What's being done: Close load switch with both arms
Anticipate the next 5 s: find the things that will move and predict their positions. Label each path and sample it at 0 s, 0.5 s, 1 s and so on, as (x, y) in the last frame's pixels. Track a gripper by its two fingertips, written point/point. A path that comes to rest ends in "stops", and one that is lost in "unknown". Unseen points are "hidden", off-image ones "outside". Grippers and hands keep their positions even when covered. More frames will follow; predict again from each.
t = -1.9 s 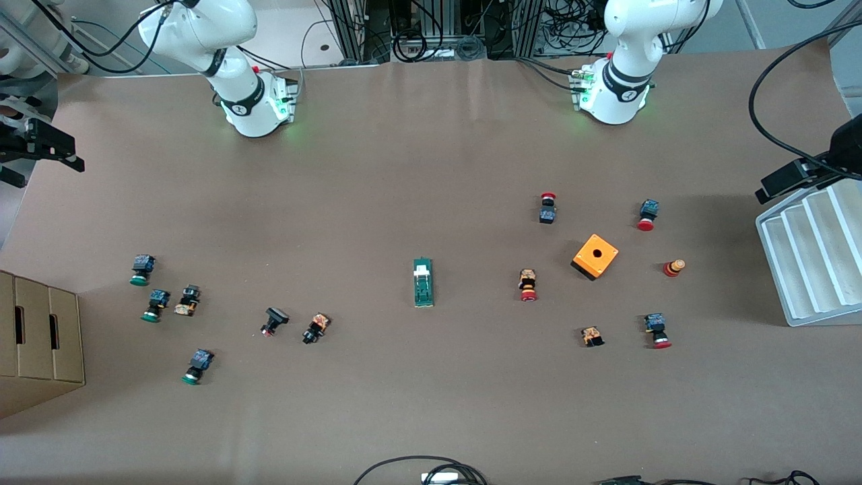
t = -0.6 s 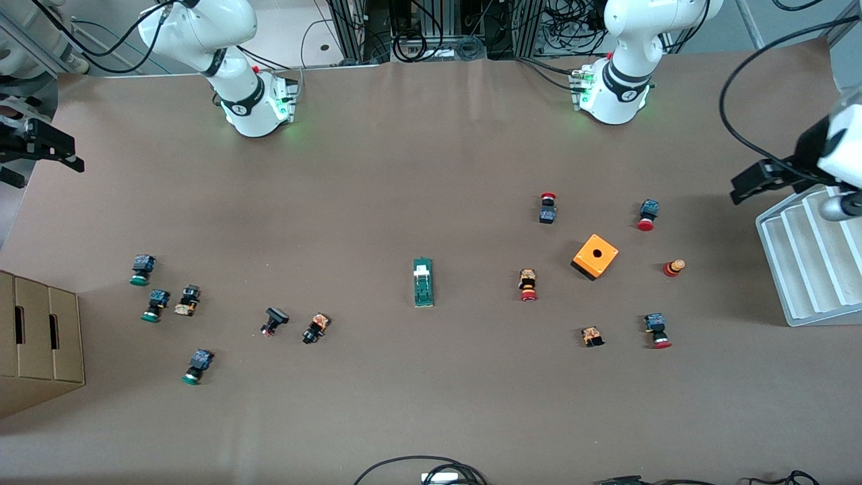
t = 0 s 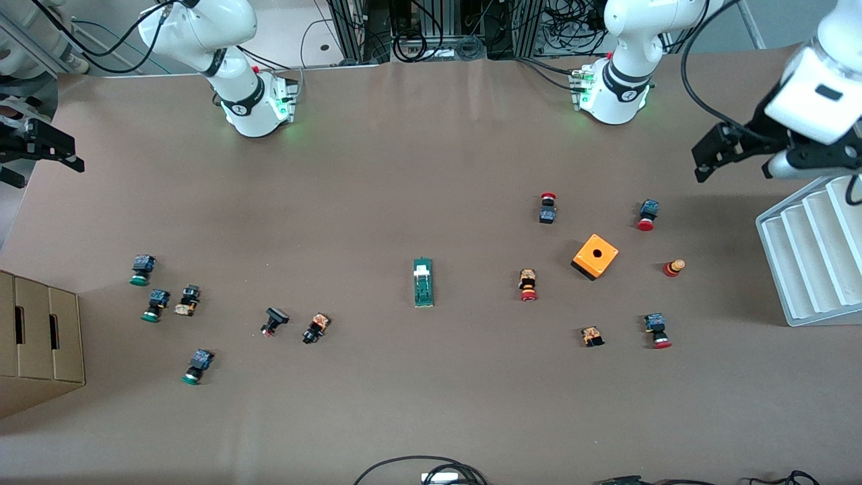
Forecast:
robot's left gripper: (703, 177)/(765, 172) (670, 132)/(738, 130) (613, 136)/(681, 132) (547, 155)/(607, 146) (495, 171)/(548, 157) (463, 194)/(509, 177) (444, 183)/(486, 166) (435, 185)/(476, 167) (418, 200)/(458, 185) (413, 215)/(452, 202) (404, 216)/(442, 206)
robot's right gripper: (14, 175)/(72, 160) (16, 175)/(74, 161) (16, 175)/(74, 161) (16, 176)/(74, 161) (20, 178)/(77, 164) (22, 181)/(79, 166) (43, 195)/(97, 178) (91, 214)/(139, 195) (117, 218)/(164, 210) (154, 208)/(197, 214) (206, 198)/(243, 220)

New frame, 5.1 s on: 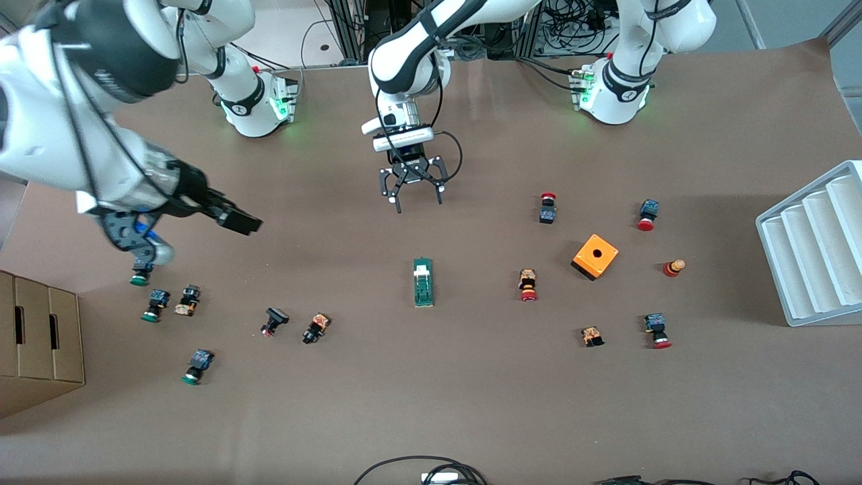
robot's left gripper: (402, 216)/(440, 207) (402, 226)/(439, 218) (414, 244)/(450, 236) (411, 252)/(446, 247) (402, 254)/(438, 251) (406, 264)/(441, 260) (409, 270)/(443, 267) (402, 273)/(437, 269) stops
robot's right gripper: (220, 196)/(256, 222) (292, 211)/(318, 247) (362, 235)/(376, 276) (383, 252)/(393, 293) (378, 260)/(387, 301) (387, 264)/(396, 304) (398, 266)/(409, 304) stops

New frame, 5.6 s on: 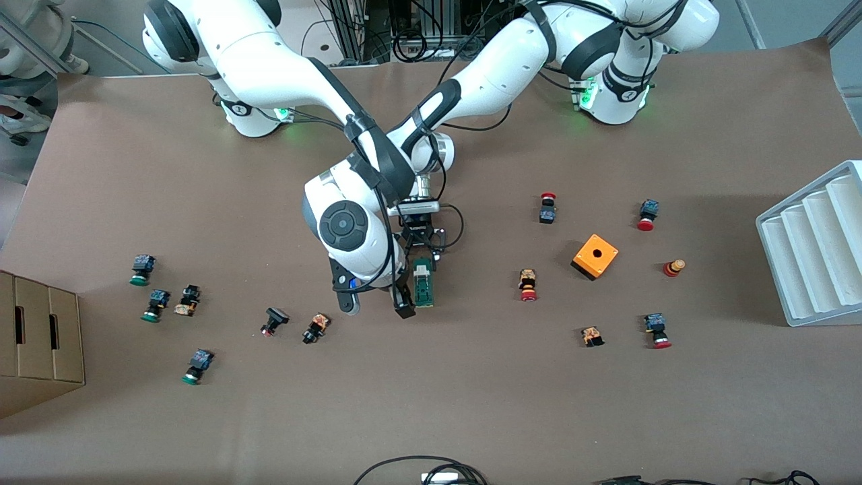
robot's right gripper: (398, 270)/(408, 308) (408, 275)/(418, 309) (412, 274)/(422, 304) (413, 268)/(422, 294) stops

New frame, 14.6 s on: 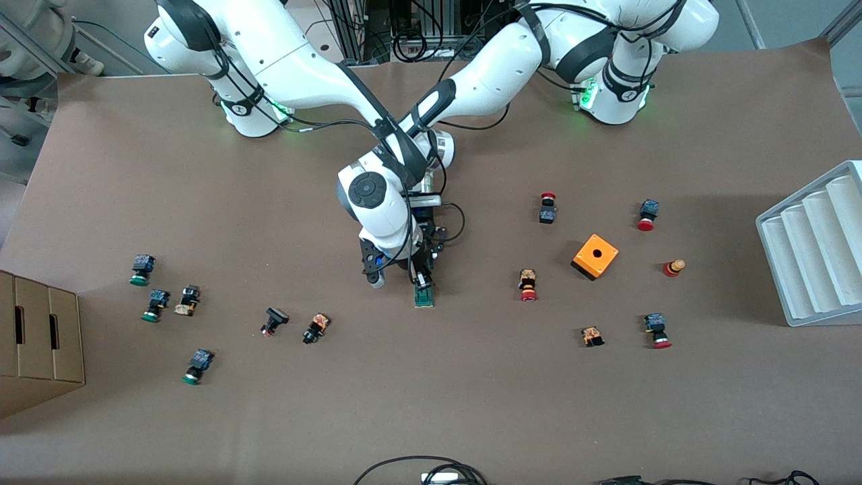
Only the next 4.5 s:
white lever of green load switch: (422, 283) (422, 286) (422, 287) (422, 288) (422, 292) (422, 297) stops
robot's right gripper: (426, 278)/(429, 288) (423, 278)/(426, 290) (422, 278)/(425, 288) (422, 280)/(423, 287) (418, 291)/(420, 297) (415, 299)/(417, 306) (415, 304)/(417, 311) (415, 305)/(416, 313) (410, 306)/(412, 316) (386, 277)/(397, 311)

